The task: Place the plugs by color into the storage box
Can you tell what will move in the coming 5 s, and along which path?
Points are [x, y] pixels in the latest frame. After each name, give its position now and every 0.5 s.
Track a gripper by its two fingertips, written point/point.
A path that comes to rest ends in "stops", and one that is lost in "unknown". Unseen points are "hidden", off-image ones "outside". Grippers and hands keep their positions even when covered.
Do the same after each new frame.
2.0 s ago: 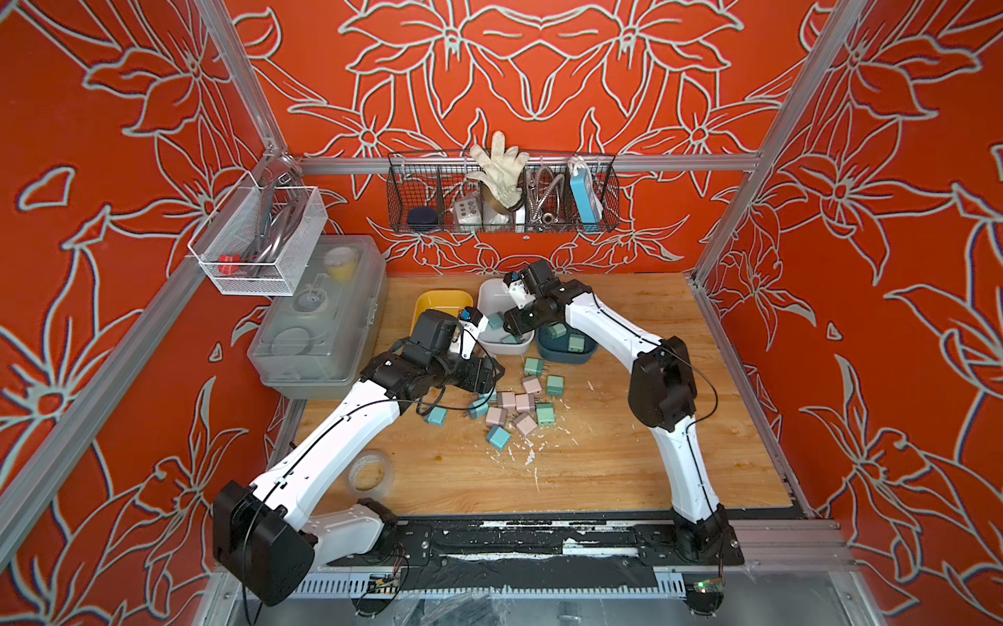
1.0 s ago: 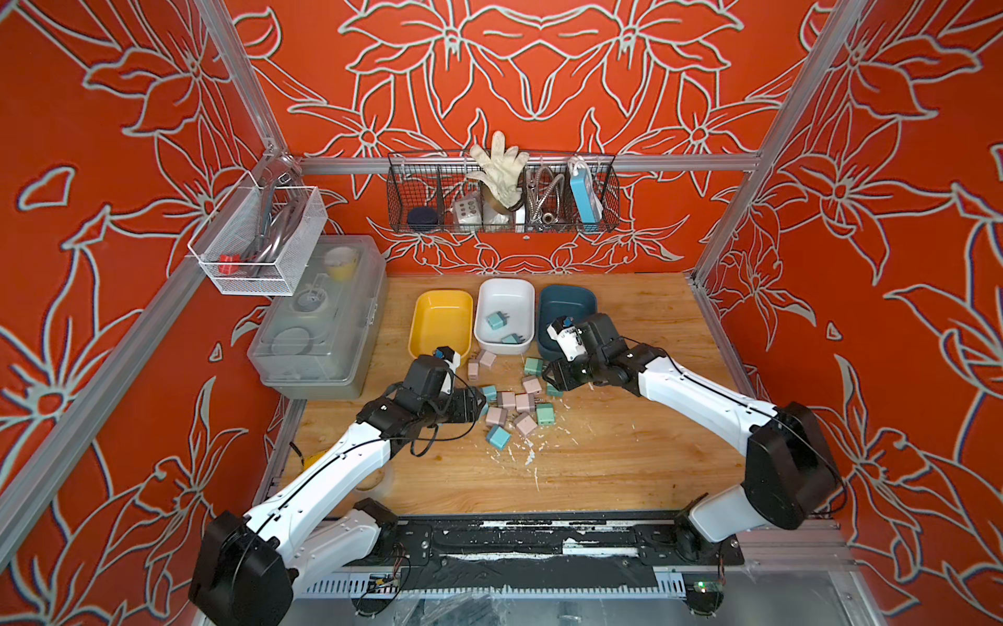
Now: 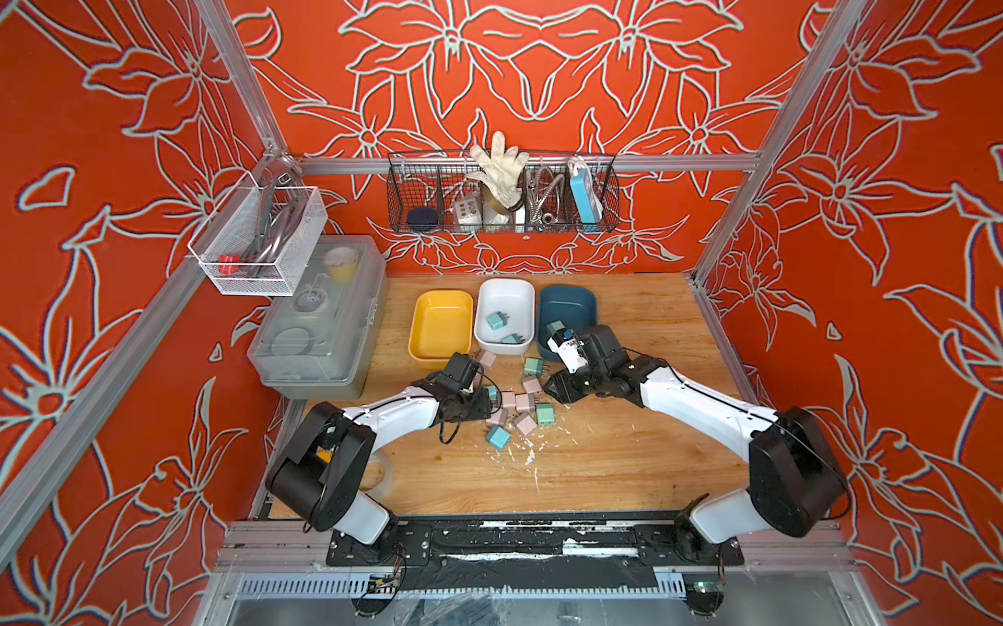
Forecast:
blue plug: hidden hidden [483, 413] hidden hidden hidden [517, 317] stops
robot's left gripper: [471, 410]/[491, 407] [479, 407]/[490, 406] [475, 406]/[485, 406] [474, 390]/[484, 389] [498, 331]/[508, 330] [500, 303]/[509, 301] [510, 311]/[525, 309] [504, 306]/[523, 305] [501, 304]/[520, 303] [496, 310]/[515, 309] [492, 337]/[514, 337]
robot's right gripper: [544, 389]/[559, 382] [545, 388]/[561, 380] [546, 389]/[561, 382] [546, 387]/[562, 379] [555, 384]/[571, 377] [563, 378]/[581, 370] [559, 386]/[576, 378] [557, 385]/[574, 377] [557, 385]/[574, 377] [559, 381]/[577, 372] [569, 377]/[587, 368]

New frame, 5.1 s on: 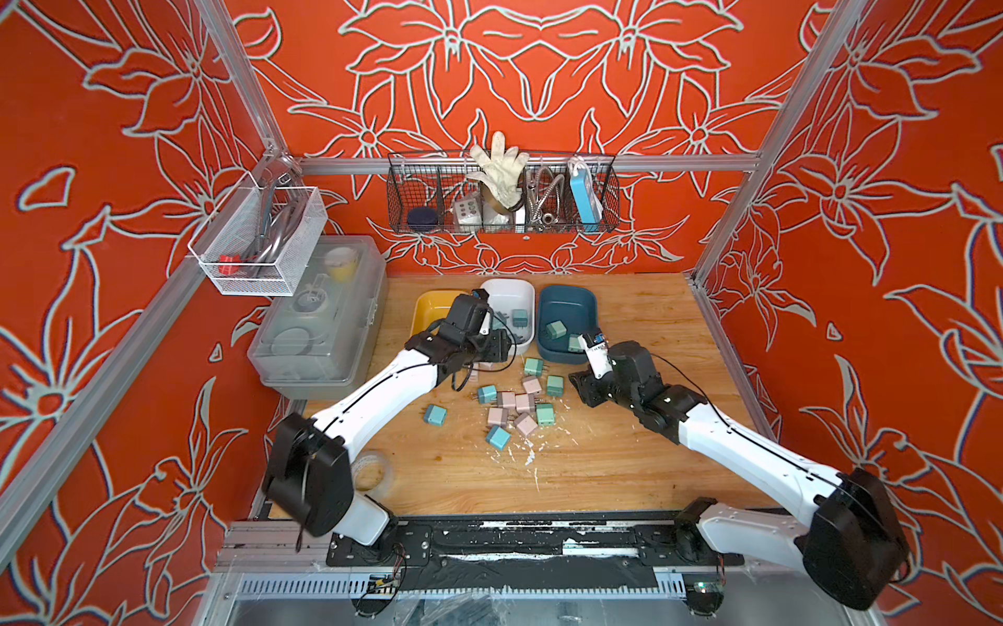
robot's left gripper: [487, 342]/[510, 342] [470, 418]/[493, 421] [483, 436]/[505, 443] [490, 437]/[507, 444] [491, 429]/[504, 435] [482, 428]/[500, 435] [489, 435]/[509, 444] [492, 434]/[508, 442] [487, 410]/[504, 417] [486, 356]/[503, 357] [499, 327]/[515, 329]

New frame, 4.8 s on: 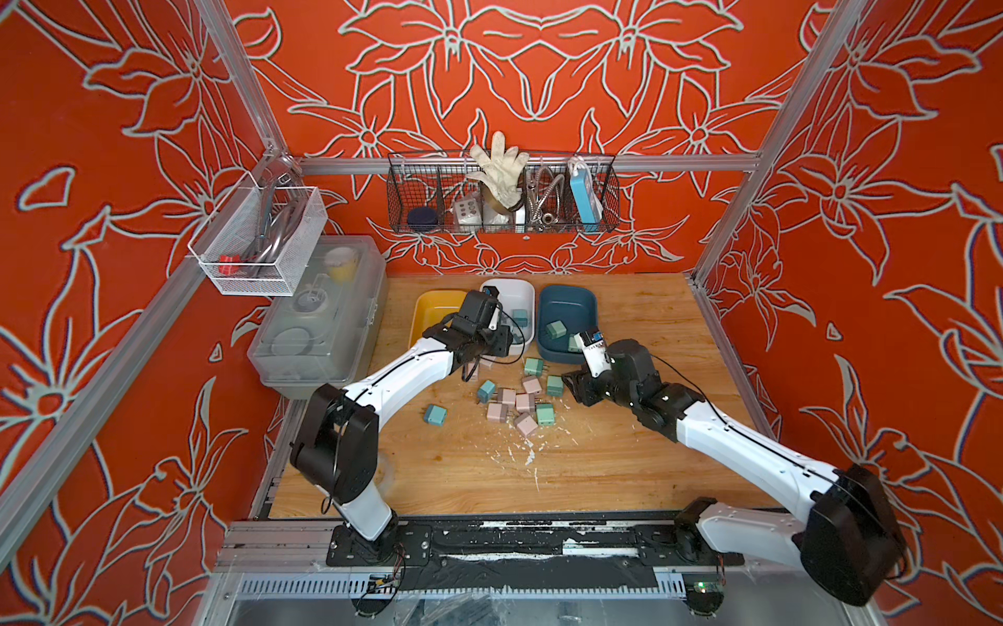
robot's left gripper: [493, 336]/[510, 338] [503, 322]/[518, 323] [498, 309]/[513, 309] [497, 307]/[516, 306] [490, 311]/[509, 310] [467, 332]/[489, 330] [466, 374]/[487, 372] [472, 387]/[492, 387] [479, 390]/[491, 390] [479, 390]/[489, 390] [479, 379]/[488, 380]

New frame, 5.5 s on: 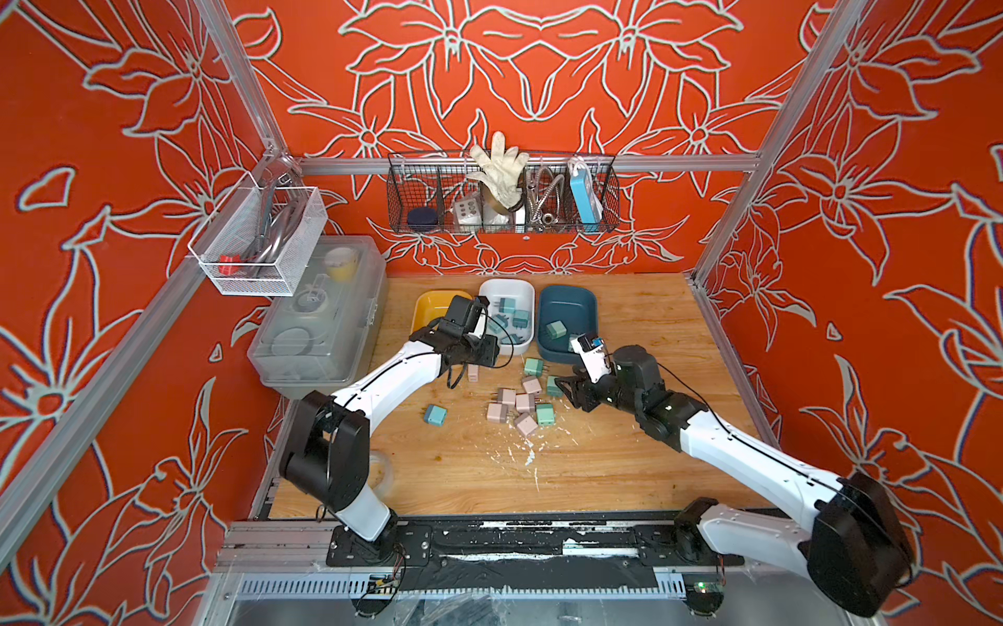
robot's left gripper: [488, 349]/[497, 350] [498, 316]/[507, 317] [496, 305]/[504, 306] [483, 302]/[500, 305] [480, 304]/[497, 307] [482, 304]/[499, 307] [478, 297]/[497, 301] [456, 329]/[477, 332] [432, 374]/[456, 375] [415, 404]/[444, 398] [421, 410]/[449, 403]

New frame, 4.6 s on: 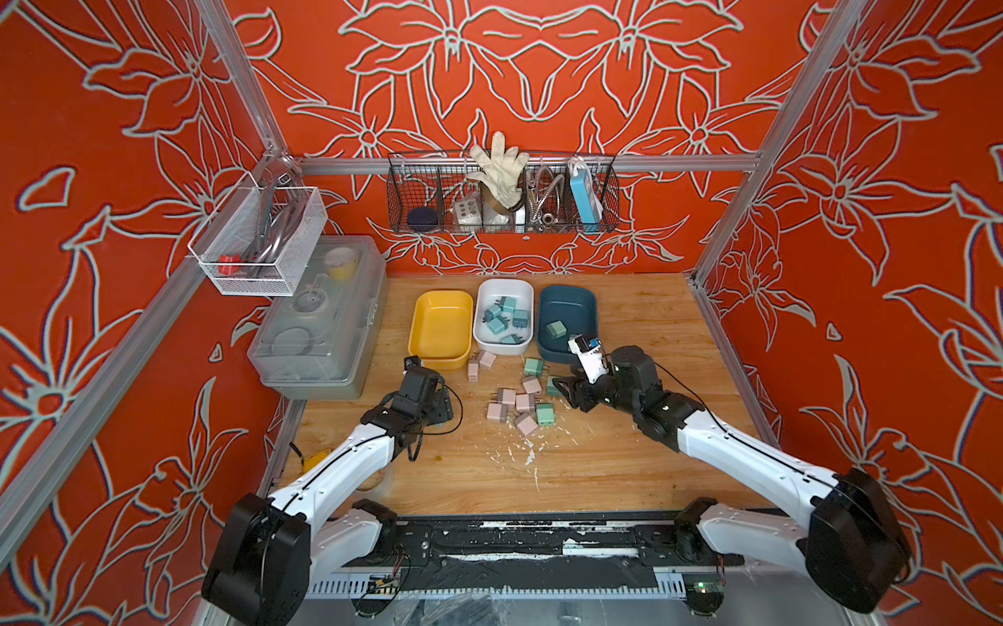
robot's left gripper: [417, 405]/[446, 399] [421, 411]/[449, 404] [423, 414]/[448, 407] [429, 411]/[447, 406] [427, 413]/[455, 406] [436, 414]/[453, 408] [440, 414]/[454, 410] [441, 412]/[456, 408] [443, 392]/[458, 388] [462, 343]/[477, 340] [488, 309]/[501, 306]
robot's right gripper: [553, 381]/[570, 369] [553, 381]/[570, 369] [550, 384]/[566, 372] [522, 408]/[533, 393] [509, 422]/[519, 404] [513, 420]/[523, 401] [516, 417]/[526, 397] [518, 415]/[529, 395] [523, 410]/[536, 391] [528, 403]/[542, 384] [529, 403]/[545, 384]

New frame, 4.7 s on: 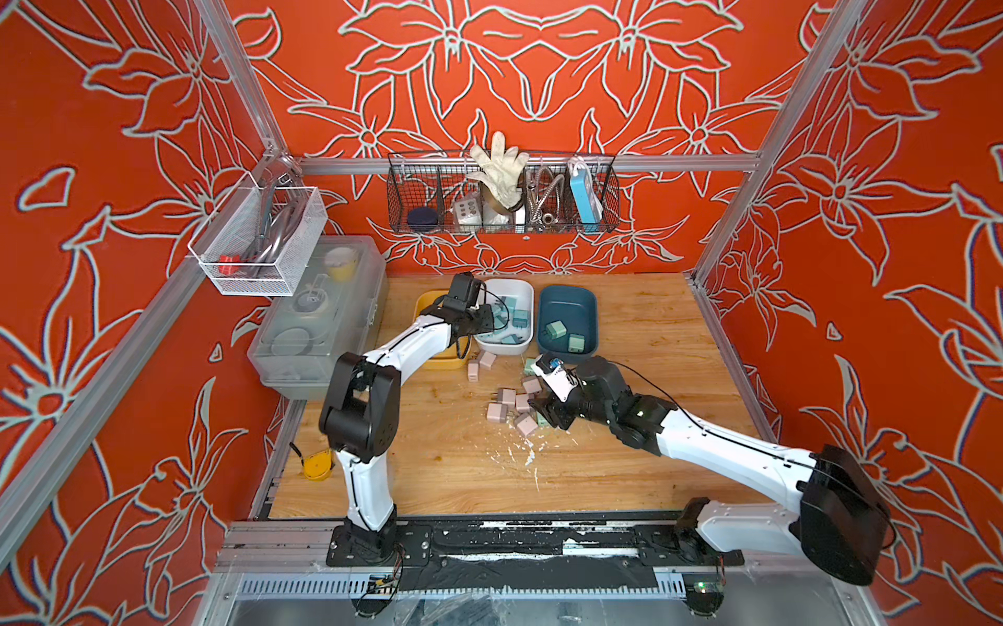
robot's left gripper: [477, 320]/[491, 318] [488, 308]/[505, 305] [493, 315]/[507, 313] [506, 327]/[519, 325] [493, 325]/[508, 323] [481, 334]/[499, 335] [470, 372]/[489, 378] [480, 391]/[496, 401] stops
robot's right gripper: [529, 402]/[543, 383] [530, 406]/[546, 387] [529, 407]/[544, 388] [530, 405]/[545, 386] [540, 395]/[558, 379] [569, 375]/[595, 368] [569, 376]/[594, 371] [556, 382]/[580, 379] [545, 386]/[566, 383] stops

